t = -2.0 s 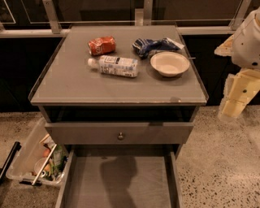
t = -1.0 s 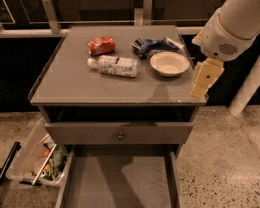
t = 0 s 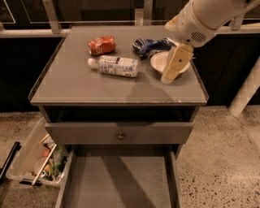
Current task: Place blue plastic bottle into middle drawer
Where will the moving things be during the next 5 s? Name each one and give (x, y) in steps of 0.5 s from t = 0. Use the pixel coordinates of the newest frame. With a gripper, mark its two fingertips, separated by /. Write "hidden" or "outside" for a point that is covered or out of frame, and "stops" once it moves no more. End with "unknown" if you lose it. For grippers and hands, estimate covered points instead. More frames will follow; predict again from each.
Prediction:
robot gripper with yellow fingers: (166, 82)/(165, 26) (157, 81)/(158, 27) (138, 81)/(138, 32) (128, 83)/(128, 38) (125, 83)/(125, 43) (125, 83)/(124, 44) (124, 85)/(123, 49) (122, 82)/(121, 54) (121, 80)/(120, 56) (121, 77)/(120, 59) (123, 78)/(122, 61)

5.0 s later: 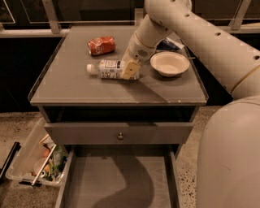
clear plastic bottle with blue-white label: (115, 69) (125, 71) (137, 74) (149, 86) (151, 105) (149, 120) (145, 122) (134, 141) (134, 154) (136, 160) (135, 160)
robot gripper with yellow fingers: (123, 78)/(122, 61) (134, 81)/(132, 62) (146, 84)/(144, 64) (157, 99)/(157, 76) (159, 120)/(161, 96) (158, 137)/(161, 112) (154, 139)/(158, 114) (142, 157)/(146, 133) (141, 170)/(145, 147) (142, 176)/(146, 155) (141, 175)/(146, 154)

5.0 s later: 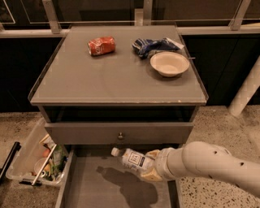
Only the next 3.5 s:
clear plastic bottle with blue-white label: (135, 160) (133, 163) (131, 168) (130, 174) (129, 176) (129, 176) (129, 176) (128, 178)
robot gripper with yellow fingers: (141, 175)/(146, 154) (140, 175)/(143, 156) (139, 180)/(141, 160) (137, 186)/(139, 166) (136, 187)/(139, 169) (135, 187)/(138, 169) (134, 187)/(138, 169) (134, 189)/(137, 170)

